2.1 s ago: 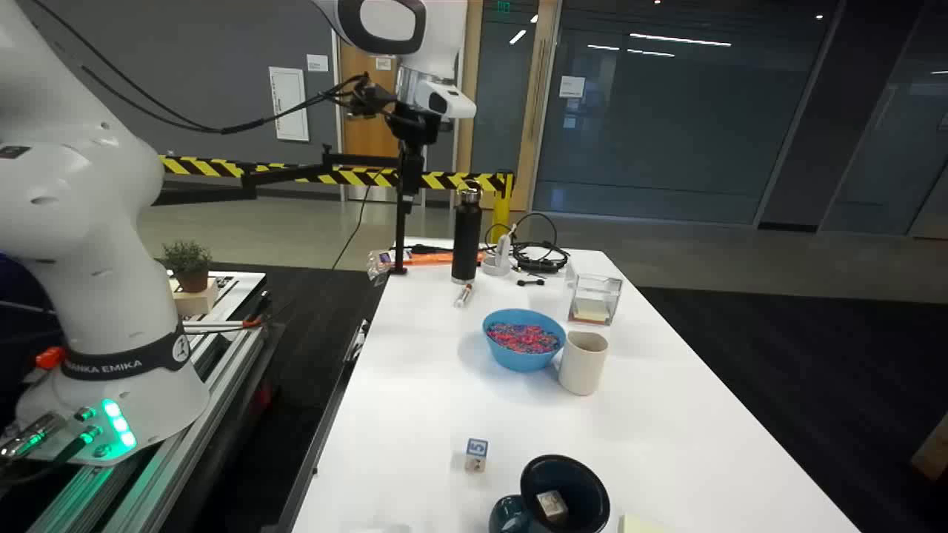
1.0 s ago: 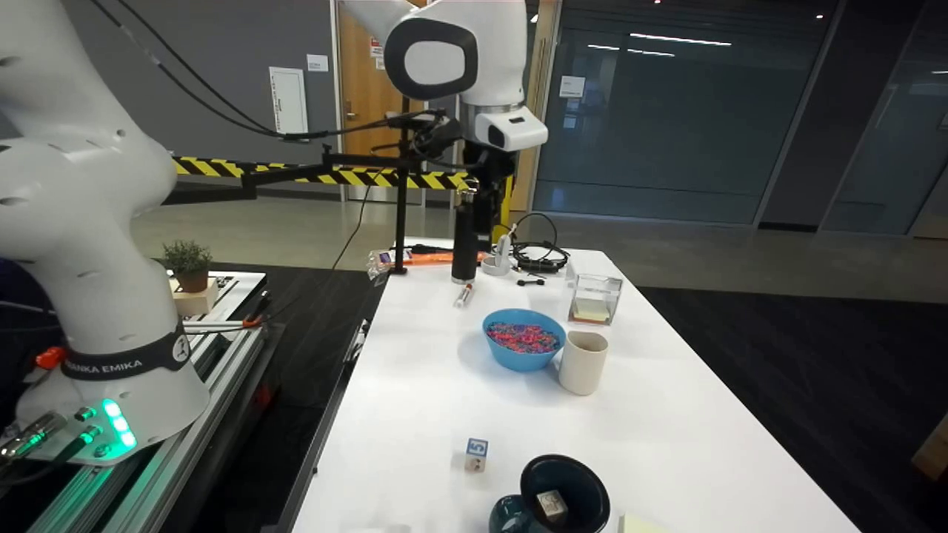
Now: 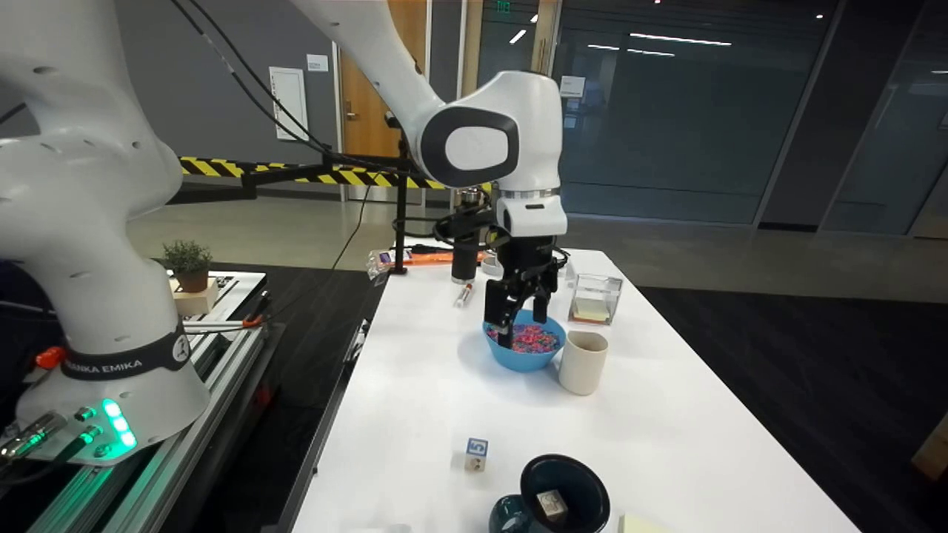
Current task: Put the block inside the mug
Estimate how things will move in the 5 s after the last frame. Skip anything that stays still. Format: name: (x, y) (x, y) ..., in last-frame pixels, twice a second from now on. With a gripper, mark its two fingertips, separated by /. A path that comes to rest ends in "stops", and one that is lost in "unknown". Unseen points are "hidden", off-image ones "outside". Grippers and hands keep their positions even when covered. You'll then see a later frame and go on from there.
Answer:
gripper: (508, 345)/(540, 323) (513, 333)/(542, 311) (502, 342)/(523, 320) (506, 390)/(509, 362) (518, 429)/(519, 397) (518, 446)/(521, 411) (508, 452)/(512, 417) (486, 443)/(492, 411) (485, 449)/(492, 415) (487, 451)/(496, 416) (479, 462)/(490, 426)

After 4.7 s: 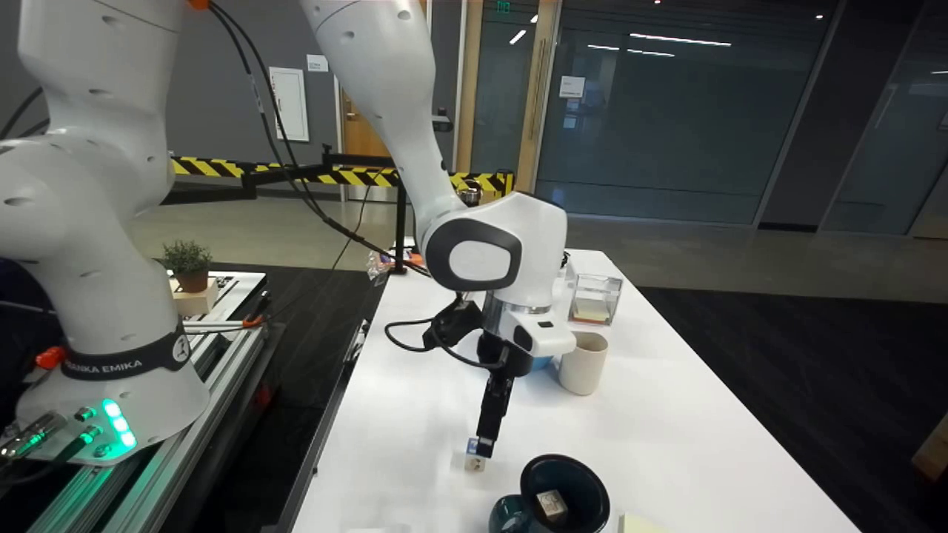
wooden block with blue number 5: (476, 455) (476, 455) (476, 455) (476, 455) (476, 455) (476, 455) (476, 455) (490, 434) (503, 421) (510, 422) (517, 423)
gripper: (485, 454)/(495, 419) (476, 468)/(488, 432) (473, 472)/(485, 436) (475, 466)/(486, 430) (473, 465)/(484, 430) (474, 465)/(482, 436) (475, 460)/(480, 446) (481, 452)/(485, 438) (510, 406)/(512, 394) (514, 394)/(519, 383) (513, 419)/(524, 407)

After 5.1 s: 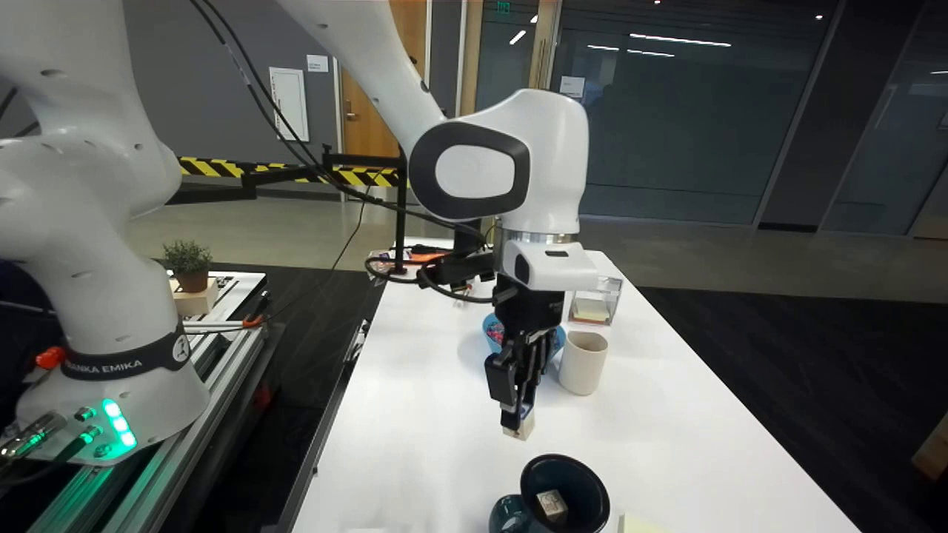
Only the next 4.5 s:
wooden block with blue number 5: (518, 423) (521, 425) (525, 429) (542, 449) (556, 468) (565, 501) (566, 524) stops
gripper: (512, 425)/(524, 412) (509, 435)/(526, 421) (517, 433)/(531, 419) (536, 453)/(550, 440) (547, 473)/(563, 459) (556, 484)/(574, 468) (554, 484)/(593, 452) (555, 448)/(591, 417) (519, 358)/(537, 334) (510, 341)/(524, 318)

